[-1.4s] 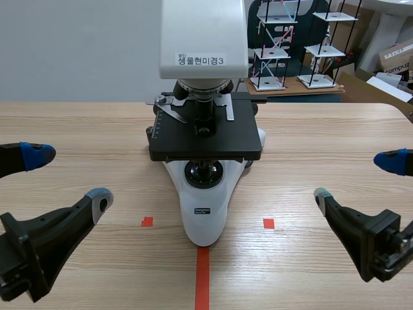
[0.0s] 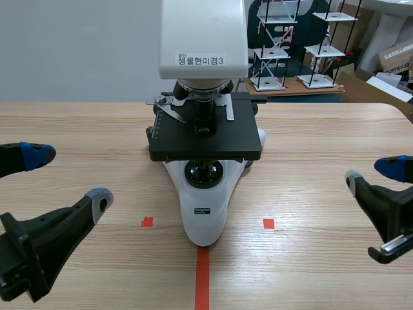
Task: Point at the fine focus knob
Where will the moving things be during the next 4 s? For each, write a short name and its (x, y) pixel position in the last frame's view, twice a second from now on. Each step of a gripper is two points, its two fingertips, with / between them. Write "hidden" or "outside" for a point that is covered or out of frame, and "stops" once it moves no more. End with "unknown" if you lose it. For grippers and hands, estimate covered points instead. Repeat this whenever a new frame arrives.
robot's right gripper: (352, 180)/(384, 164) (395, 147)/(395, 147) (397, 109)/(397, 109) (348, 83)/(348, 83) (320, 93)/(321, 93) (317, 96)/(317, 96) stops

